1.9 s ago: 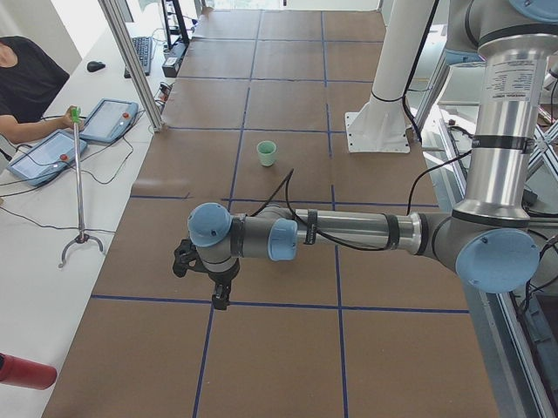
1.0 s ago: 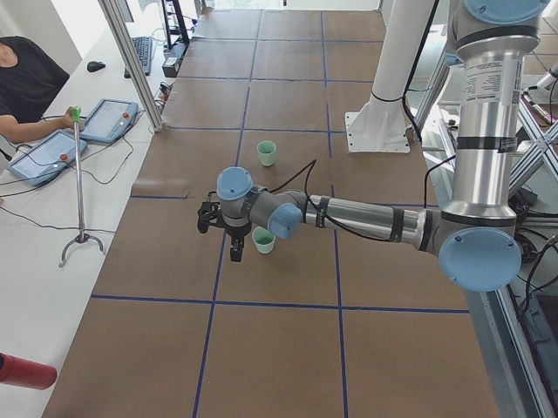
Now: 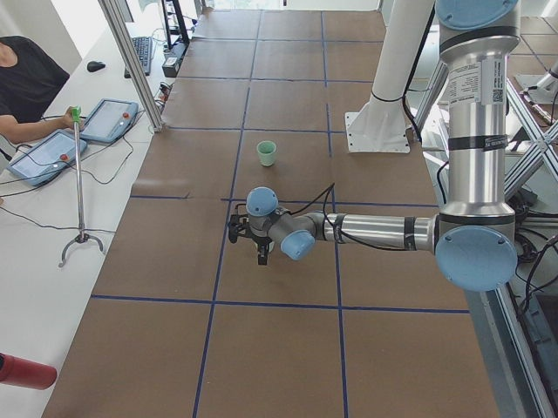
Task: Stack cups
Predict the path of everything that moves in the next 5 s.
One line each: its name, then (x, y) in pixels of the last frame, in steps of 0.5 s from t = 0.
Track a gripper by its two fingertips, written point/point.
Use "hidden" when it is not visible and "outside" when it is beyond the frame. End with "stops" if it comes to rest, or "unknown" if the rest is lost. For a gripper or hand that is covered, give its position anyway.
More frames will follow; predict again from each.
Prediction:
light green cup: (263, 240) (263, 240) (259, 210) (254, 176) (251, 146) (255, 133) (259, 132) (262, 138) (264, 143) (266, 148) (266, 150)
black robot gripper: (262, 265)/(263, 255) (262, 257)/(263, 251) (260, 222)/(262, 217) (258, 185)/(260, 181) (256, 153)/(259, 149) (260, 145)/(263, 142) (263, 142)/(266, 140) (264, 144)/(268, 142) (265, 146)/(269, 144) (265, 148)/(269, 146) (254, 173)/(259, 170)

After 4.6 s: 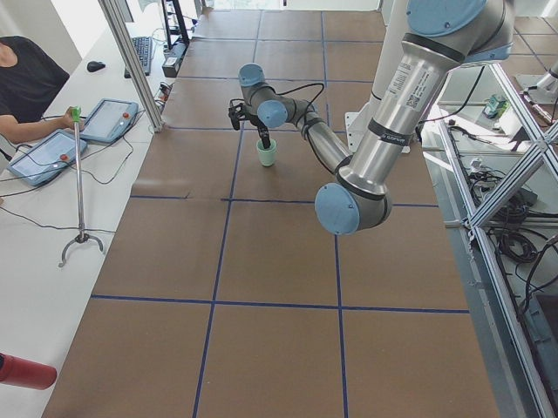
black robot gripper: (265, 148)/(269, 146) (250, 182)/(255, 179) (235, 216)/(240, 212) (220, 250)/(225, 246) (221, 271)/(226, 266) (223, 292)/(226, 286) (224, 307)/(227, 300) stops

